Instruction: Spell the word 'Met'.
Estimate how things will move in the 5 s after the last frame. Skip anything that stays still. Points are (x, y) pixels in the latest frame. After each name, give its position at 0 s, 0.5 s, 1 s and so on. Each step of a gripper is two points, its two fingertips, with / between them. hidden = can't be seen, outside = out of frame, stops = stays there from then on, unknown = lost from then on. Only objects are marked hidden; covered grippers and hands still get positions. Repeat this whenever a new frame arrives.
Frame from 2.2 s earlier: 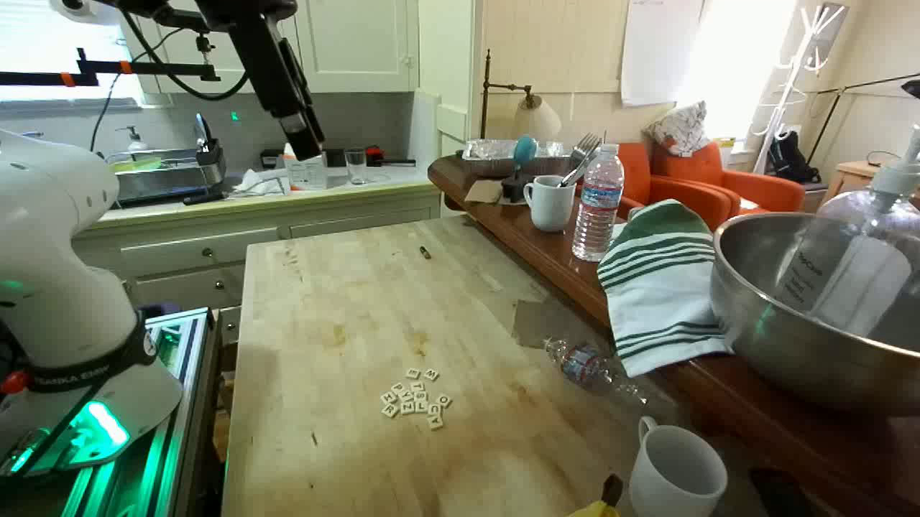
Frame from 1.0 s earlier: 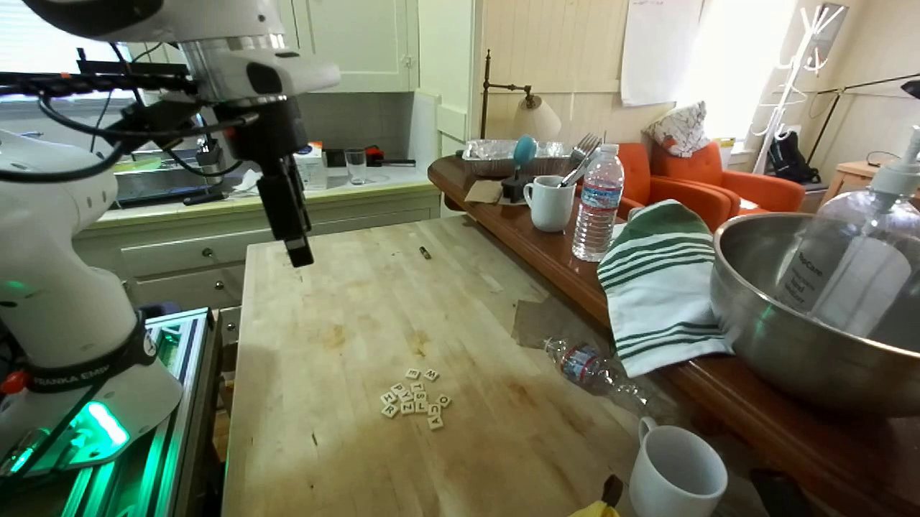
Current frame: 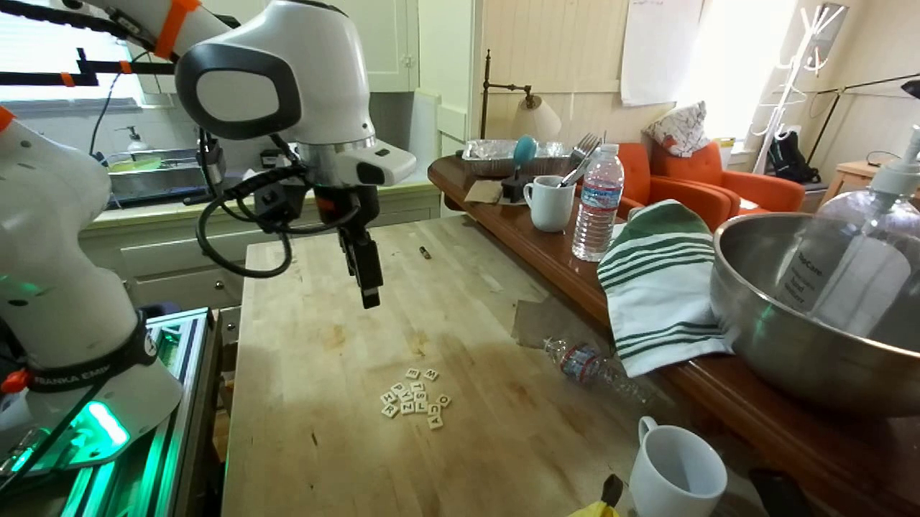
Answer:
cream letter tile: (431, 375) (431, 375) (431, 375) (431, 375) (431, 375) (431, 375) (431, 375) (431, 375) (430, 374) (426, 367) (420, 356)
gripper: (372, 305)/(357, 276) (372, 308)/(356, 278) (397, 329)/(383, 298) (407, 353)/(400, 332) (413, 355)/(412, 354) (428, 360)/(427, 359) (435, 368)/(435, 368) (435, 371)/(435, 371) (435, 371)/(435, 371) (431, 363)/(431, 362) (424, 352)/(424, 352)

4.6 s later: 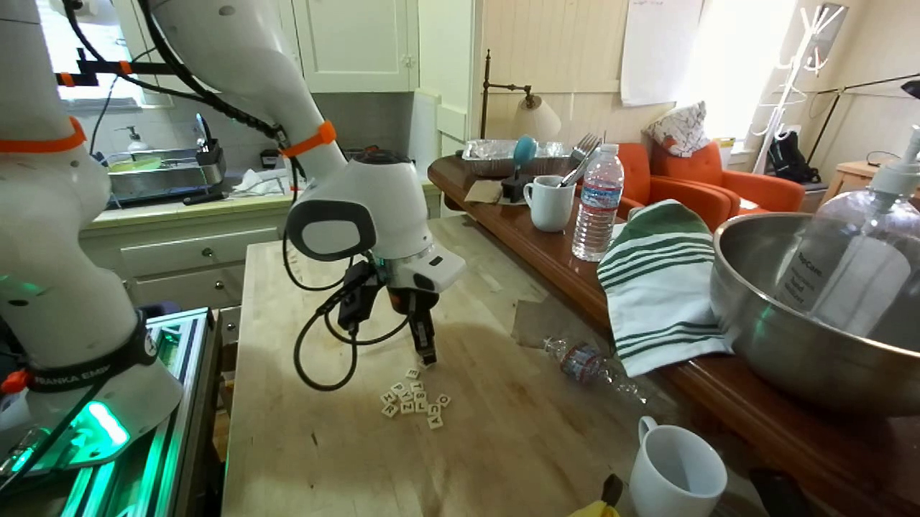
cream letter tile: (425, 365) (419, 354) (411, 340) (407, 334) (404, 332) (402, 332) (402, 332) hidden hidden hidden hidden
gripper: (430, 360)/(430, 360) (423, 349)/(423, 349) (414, 334)/(414, 334) (413, 331)/(413, 331) (407, 328)/(407, 328) (416, 314)/(416, 313) (423, 335)/(423, 335) (414, 360)/(414, 360) (407, 368)/(407, 367) (404, 372)/(405, 372) (412, 369)/(412, 369)

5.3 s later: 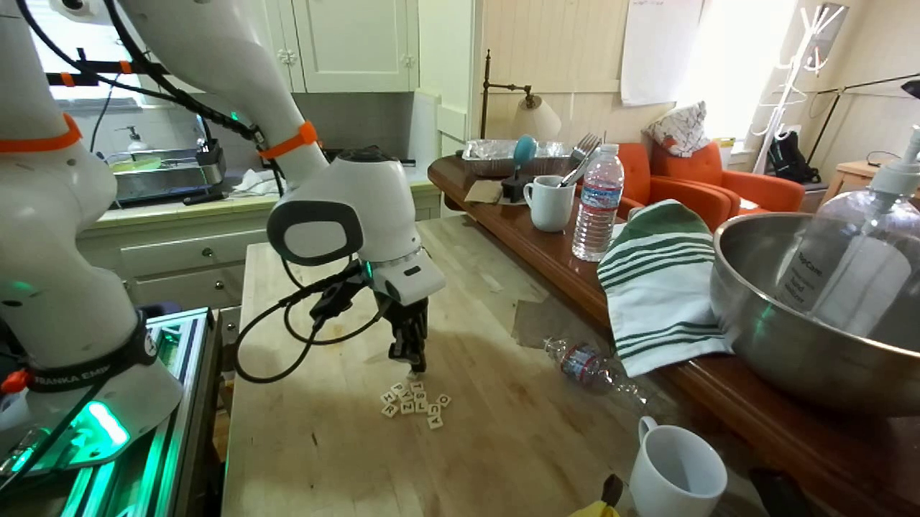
cream letter tile: (414, 375) (415, 374) (414, 360) (412, 349) (411, 344) (410, 342) stops
gripper: (419, 369)/(419, 369) (421, 370)/(421, 370) (420, 357)/(420, 357) (417, 341)/(417, 341) (416, 338)/(416, 338) stops

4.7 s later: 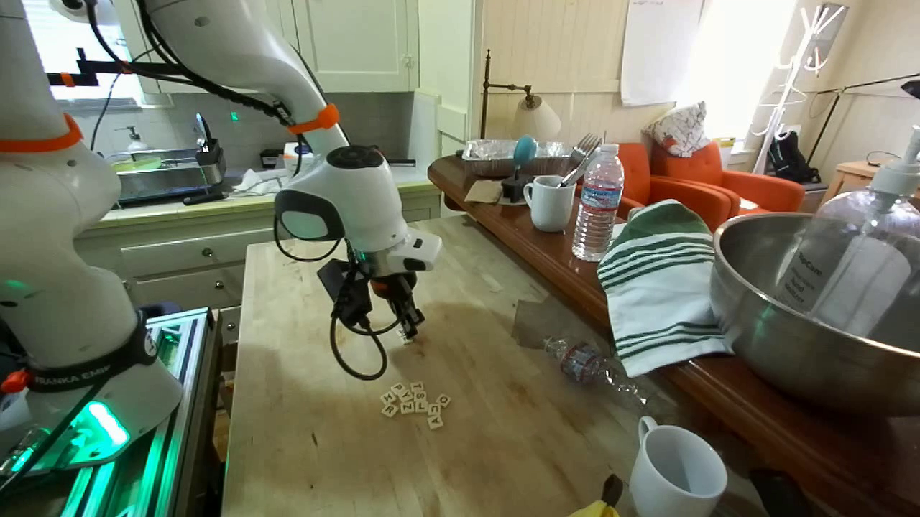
gripper: (411, 334)/(411, 334) (411, 334)/(411, 334) (410, 333)/(410, 333) (410, 333)/(410, 332) (411, 328)/(411, 328) (416, 322)/(415, 322) (424, 346)/(424, 346) (424, 376)/(423, 375) (422, 385)/(422, 385) stops

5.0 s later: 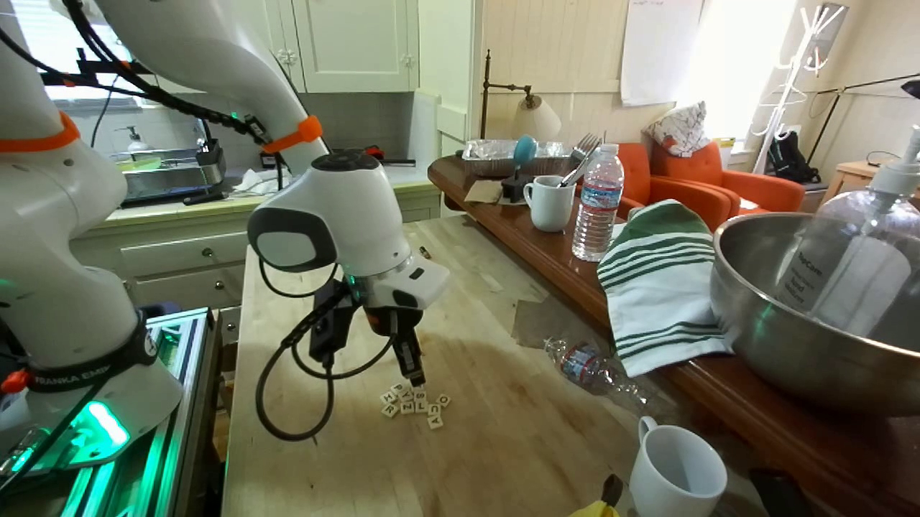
cream letter tile: (417, 386) (417, 386) (417, 386) (417, 385) (416, 379) (416, 374) (415, 367) (415, 361) (414, 357) stops
gripper: (418, 382)/(418, 382) (417, 383)/(417, 383) (416, 383)/(416, 382) (415, 384)/(415, 383) (414, 383)/(414, 383) (414, 375)/(414, 375) (414, 364)/(414, 363) (413, 357)/(413, 357) (413, 354)/(413, 354) (412, 351)/(412, 351) (415, 346)/(415, 346)

